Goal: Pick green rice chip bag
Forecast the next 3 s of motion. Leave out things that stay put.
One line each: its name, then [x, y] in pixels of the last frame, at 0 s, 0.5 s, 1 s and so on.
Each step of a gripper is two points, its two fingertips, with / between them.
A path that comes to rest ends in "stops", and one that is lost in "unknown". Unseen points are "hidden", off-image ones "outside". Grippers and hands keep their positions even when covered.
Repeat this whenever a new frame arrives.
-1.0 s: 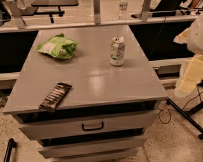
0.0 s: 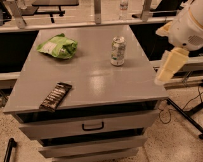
white gripper with yellow fingers: [159, 83]/[157, 32] [132, 67]/[130, 22] [104, 55]/[100, 13] [83, 54]/[80, 16] [70, 58]/[70, 24] [66, 61]/[66, 31] [63, 62]/[64, 36]

